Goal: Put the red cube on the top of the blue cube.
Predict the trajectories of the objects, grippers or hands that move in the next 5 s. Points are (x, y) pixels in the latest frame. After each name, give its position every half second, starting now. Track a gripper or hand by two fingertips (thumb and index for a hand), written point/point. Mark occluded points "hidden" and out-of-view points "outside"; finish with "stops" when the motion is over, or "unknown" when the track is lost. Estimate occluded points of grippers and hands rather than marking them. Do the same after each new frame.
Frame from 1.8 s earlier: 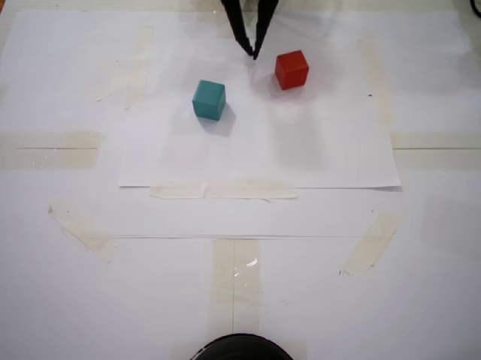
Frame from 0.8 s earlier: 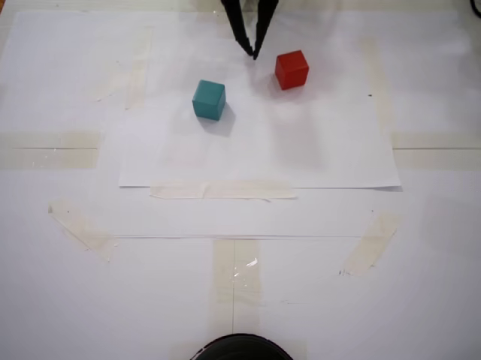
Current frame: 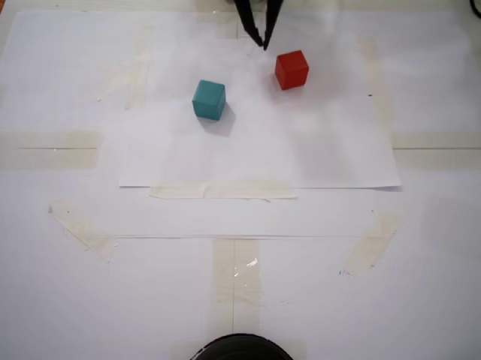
black robot gripper: (261, 46)/(265, 49) outside outside outside (299, 33)/(310, 31) (279, 45)/(308, 37) (267, 55)/(314, 43) (274, 76)/(322, 62) (275, 82)/(318, 69) (276, 86)/(314, 74) (278, 84)/(312, 72)

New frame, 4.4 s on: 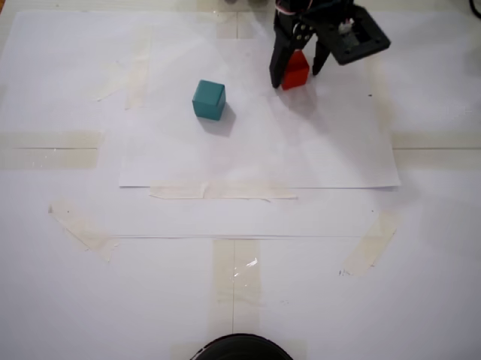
red cube: (292, 70) (293, 70) (295, 70) (290, 61) (283, 51) hidden hidden (207, 80) stops
black robot gripper: (276, 87)/(315, 74) (277, 84)/(313, 72) (279, 82)/(310, 70) (272, 74)/(306, 63) (264, 63)/(300, 54) (237, 66)/(273, 61) (203, 77)/(237, 77) (190, 86)/(224, 88) (188, 90)/(221, 92) stops

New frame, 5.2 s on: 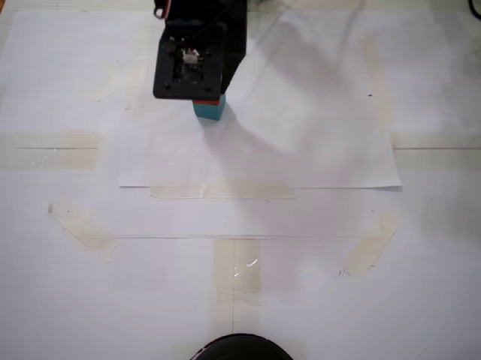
red cube: (207, 83) (207, 83) (207, 83) (207, 83) (207, 83) (207, 83) (208, 77) (236, 103) (243, 110) stops
blue cube: (209, 100) (209, 100) (209, 100) (209, 100) (209, 100) (209, 100) (205, 98) (241, 59) (269, 58) (289, 66) (289, 66)
black robot gripper: (186, 92)/(224, 93) (190, 59)/(234, 61) (193, 27)/(245, 29) (196, 2)/(253, 4) outside outside outside outside outside outside outside
human hand: outside outside outside outside outside (134, 2)/(138, 32) (183, 63)/(186, 91) (233, 40)/(245, 72) (229, 25)/(231, 53) (216, 21)/(207, 43) outside

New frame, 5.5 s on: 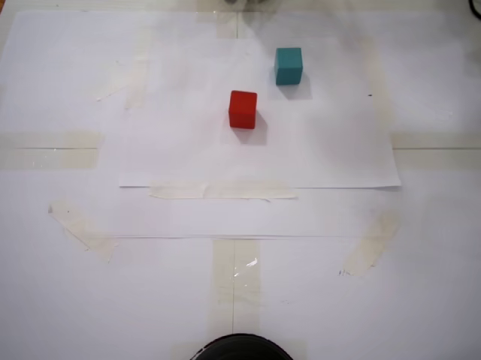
red cube: (243, 110) (243, 110) (243, 110) (243, 110) (243, 110) (243, 110) (244, 110) (245, 110) (248, 100) (249, 69) (250, 35)
black robot gripper: outside (265, 20)/(271, 23) (250, 50)/(264, 50) (226, 79)/(262, 76) (218, 94)/(263, 91) (218, 109)/(264, 107) (222, 117)/(263, 115) (228, 119)/(262, 118) (232, 110)/(264, 108) (232, 80)/(265, 76) (232, 47)/(267, 42)

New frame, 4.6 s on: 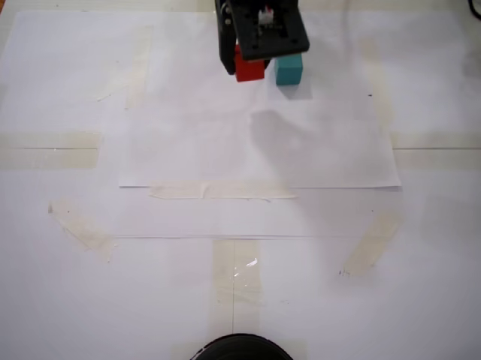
red cube: (250, 62) (250, 29) (287, 7) (295, 10) (298, 23) (295, 35) (294, 43) (293, 49) stops
black robot gripper: (232, 74)/(265, 69) (232, 40)/(268, 35) (268, 19)/(304, 11) (275, 22)/(311, 13) (278, 38)/(313, 28) (278, 48)/(311, 38) (277, 56)/(310, 46) (275, 61)/(310, 50) (276, 63)/(310, 51) (271, 64)/(312, 55) (265, 65)/(313, 58)

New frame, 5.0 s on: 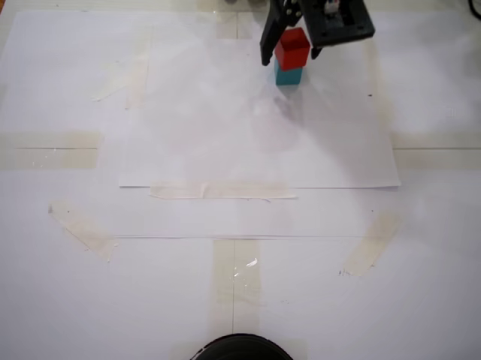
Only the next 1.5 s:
black robot gripper: (265, 65)/(313, 58) (260, 67)/(318, 62) (262, 59)/(324, 55) (265, 31)/(335, 26)

